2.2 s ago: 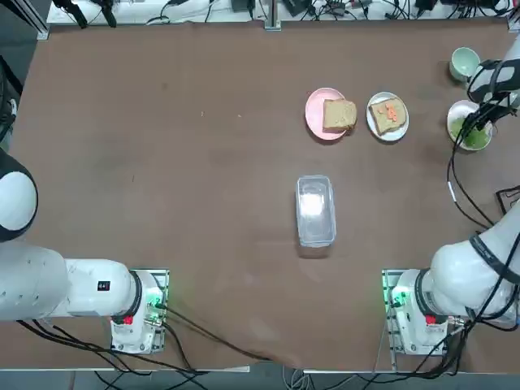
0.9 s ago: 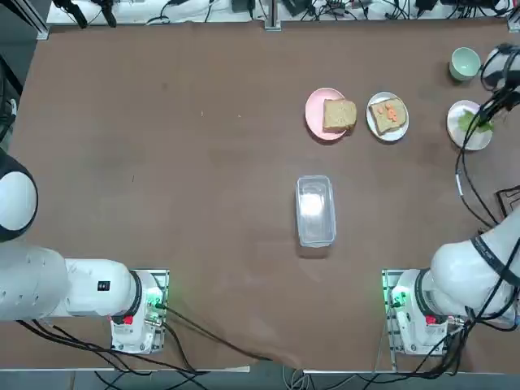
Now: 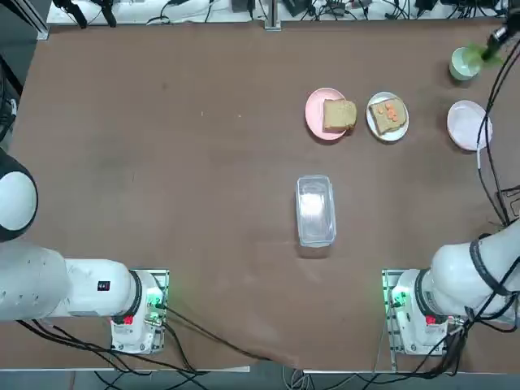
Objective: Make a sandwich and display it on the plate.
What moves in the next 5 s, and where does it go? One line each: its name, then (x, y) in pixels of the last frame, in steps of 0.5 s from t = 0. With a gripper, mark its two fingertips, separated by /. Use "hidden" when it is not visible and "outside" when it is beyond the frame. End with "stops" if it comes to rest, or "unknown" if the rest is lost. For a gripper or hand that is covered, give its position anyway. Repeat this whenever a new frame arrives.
green lettuce leaf: (481, 56) (431, 54) (408, 71) (393, 89) (392, 103) (395, 105) (392, 108) (392, 112) stops
right gripper: (483, 58)/(487, 59) (433, 54)/(436, 54) (411, 70)/(414, 71) (396, 89)/(400, 90) (395, 105)/(398, 105) (399, 106)/(402, 106) (396, 109)/(400, 109) (394, 111)/(403, 108) (394, 101)/(412, 94) (400, 80)/(421, 72) (383, 66)/(404, 65)

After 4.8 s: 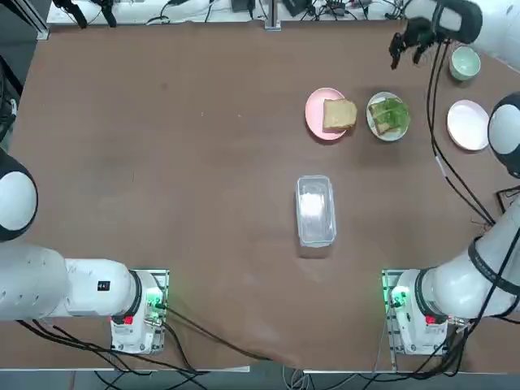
right gripper: (393, 68)/(415, 63) (372, 63)/(392, 67) (353, 70)/(372, 77) (351, 85)/(368, 94) (349, 96)/(366, 106) (348, 102)/(365, 112) (347, 106)/(364, 116) (347, 109)/(363, 119) (346, 112)/(360, 120) (348, 109)/(356, 114) (349, 100)/(354, 104)

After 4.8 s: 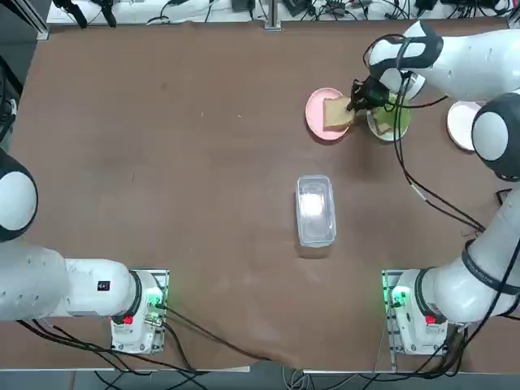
plain bread slice: (339, 113) (340, 101) (352, 84) (370, 91) (389, 97) (398, 101) (399, 102) (399, 104) stops
right gripper: (349, 108)/(353, 111) (349, 93)/(354, 96) (362, 75)/(366, 78) (381, 81)/(384, 84) (400, 87)/(403, 90) (409, 91)/(412, 93) (409, 92)/(412, 94) (409, 93)/(412, 96) stops

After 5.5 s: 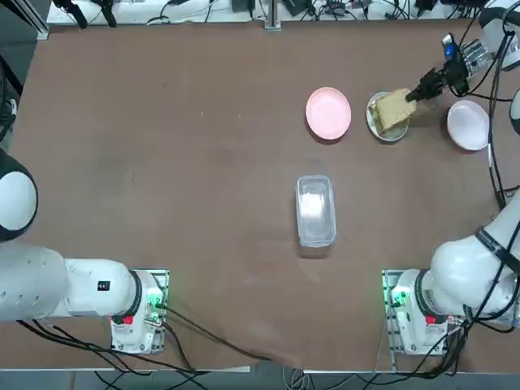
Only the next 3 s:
right gripper: (405, 97)/(409, 101) (408, 92)/(413, 102) (416, 83)/(421, 95) (431, 62)/(441, 69) outside outside outside

